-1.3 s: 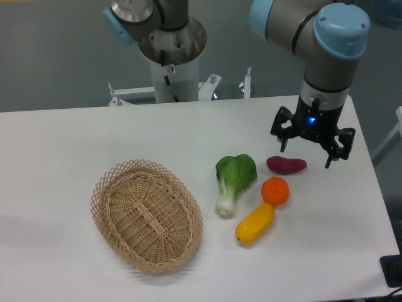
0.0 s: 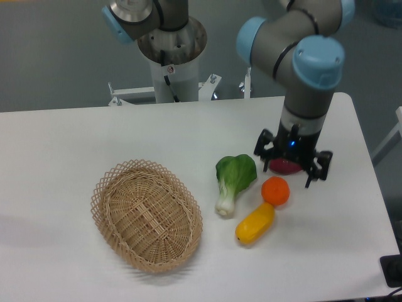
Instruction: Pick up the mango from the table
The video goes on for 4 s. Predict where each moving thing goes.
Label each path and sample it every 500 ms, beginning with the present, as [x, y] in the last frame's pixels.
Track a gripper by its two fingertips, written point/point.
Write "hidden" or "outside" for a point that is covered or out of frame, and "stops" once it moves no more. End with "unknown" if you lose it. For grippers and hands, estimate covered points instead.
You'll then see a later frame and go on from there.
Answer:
yellow mango: [255, 224] [255, 224] [255, 224] [255, 224] [254, 224] [254, 225] [261, 219] [268, 214] [274, 209]
gripper: [305, 183]/[267, 168] [287, 219]/[252, 203] [270, 229]/[239, 212] [269, 230]/[239, 214] [264, 231]/[238, 217] [264, 232]/[245, 222] [271, 237]/[250, 228] [273, 222]/[248, 215] [289, 212]/[262, 206]

